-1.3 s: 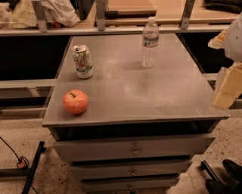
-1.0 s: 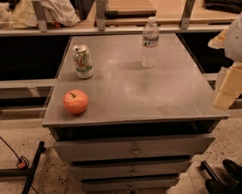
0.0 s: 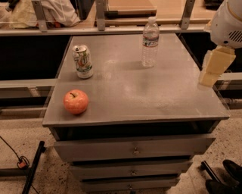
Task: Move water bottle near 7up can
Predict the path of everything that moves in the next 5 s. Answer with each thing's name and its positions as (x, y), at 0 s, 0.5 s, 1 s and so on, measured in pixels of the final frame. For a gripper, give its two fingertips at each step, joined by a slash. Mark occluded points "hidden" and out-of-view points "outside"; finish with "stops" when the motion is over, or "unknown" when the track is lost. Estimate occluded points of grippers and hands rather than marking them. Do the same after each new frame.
robot gripper: (203, 87)/(205, 29) (198, 73)/(206, 18) (194, 62)/(205, 9) (179, 55)/(194, 12) (174, 52)/(191, 13) (166, 53)/(181, 19) (157, 53)/(173, 23) (148, 51)/(163, 23) (143, 50)/(158, 25) (141, 45)/(149, 30) (140, 42)/(143, 34)

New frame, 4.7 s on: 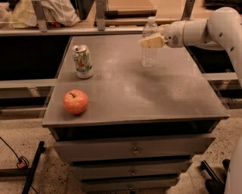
clear plastic water bottle: (150, 44) (149, 42) (146, 40) (140, 37) (133, 33) (124, 37) (116, 39) (110, 43) (105, 47) (103, 51) (103, 55)
robot gripper: (140, 43)/(146, 32) (139, 41)/(142, 33) (137, 38)/(140, 31) (130, 34)/(133, 28) (124, 30)/(127, 25) (114, 34)/(118, 28) (105, 38)/(109, 30) (99, 41)/(102, 33) (95, 45)/(97, 36) (92, 50)/(95, 41) (92, 54)/(94, 44)

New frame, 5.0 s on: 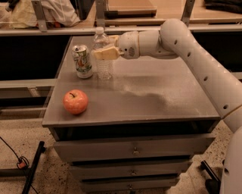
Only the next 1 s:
robot gripper: (92, 54)/(94, 44) (95, 59)/(100, 41) (102, 63)/(110, 34)

